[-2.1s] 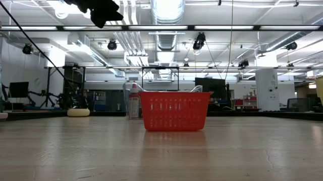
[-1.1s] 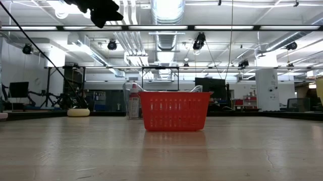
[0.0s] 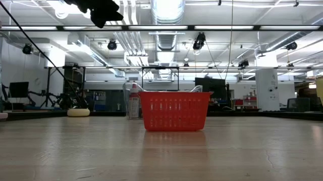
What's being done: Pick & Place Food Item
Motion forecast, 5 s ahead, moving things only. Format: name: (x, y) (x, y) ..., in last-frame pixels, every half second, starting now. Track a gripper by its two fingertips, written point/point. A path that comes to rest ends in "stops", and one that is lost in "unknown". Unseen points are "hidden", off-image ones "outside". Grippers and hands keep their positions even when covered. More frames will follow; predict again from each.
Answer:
robot's right gripper: outside outside outside outside (189, 29)/(195, 27) (168, 53)/(173, 51) (160, 56)/(164, 58) (170, 57)/(171, 59) (162, 72)/(165, 73) (161, 86)/(164, 89) (161, 97)/(165, 99)

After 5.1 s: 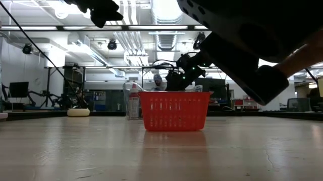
tan bagel: hidden hidden hidden hidden hidden hidden hidden hidden (160, 91) (158, 79) (160, 69)
robot's right gripper: (161, 97)/(165, 100) (160, 101)/(164, 103) (162, 105)/(166, 107) (160, 105)/(164, 107) (162, 106)/(163, 107) (163, 107)/(163, 107) (161, 104)/(161, 104) (159, 98)/(159, 98) (159, 87)/(159, 87) (158, 73)/(158, 73) (162, 62)/(162, 62)

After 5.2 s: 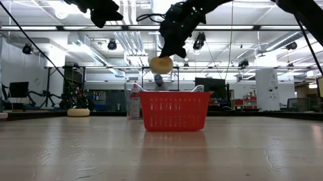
tan bagel: (161, 65) (161, 54) (161, 46) (164, 62) (167, 77) (169, 90) (167, 94) (164, 98) (162, 101) (162, 101) (160, 104)
robot's right gripper: (160, 58)/(160, 58) (159, 47)/(159, 47) (159, 39)/(159, 39) (164, 45)/(164, 45) (164, 67)/(164, 67) (164, 80)/(164, 80) (161, 86)/(161, 86) (162, 89)/(163, 89) (162, 89)/(162, 90) (162, 90)/(164, 92) (156, 82)/(158, 83)

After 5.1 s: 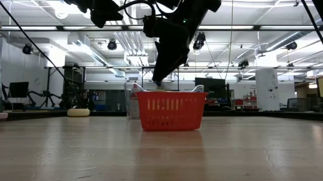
robot's left gripper: (123, 18)/(118, 9) (123, 18)/(118, 9) (123, 19)/(119, 10) (123, 18)/(119, 10) (124, 19)/(119, 10) (124, 19)/(119, 10) (124, 21)/(121, 13) (117, 34)/(122, 30) (102, 55)/(109, 51) (94, 70)/(102, 66) (93, 83)/(103, 81)
robot's right gripper: (155, 79)/(158, 81) (151, 62)/(154, 65) (147, 48)/(149, 50) (179, 39)/(179, 43) (187, 43)/(187, 47) stops

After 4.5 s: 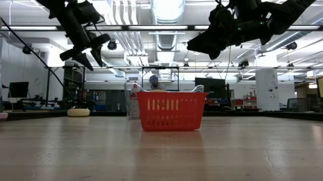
robot's left gripper: (94, 70)/(102, 67) (93, 84)/(103, 82) (86, 100)/(97, 99) (82, 106)/(93, 106) (81, 109)/(91, 109) (80, 111)/(90, 111) (83, 111)/(88, 111) (85, 111)/(88, 111) (84, 111)/(91, 111) (82, 109)/(95, 108) (83, 105)/(96, 105)

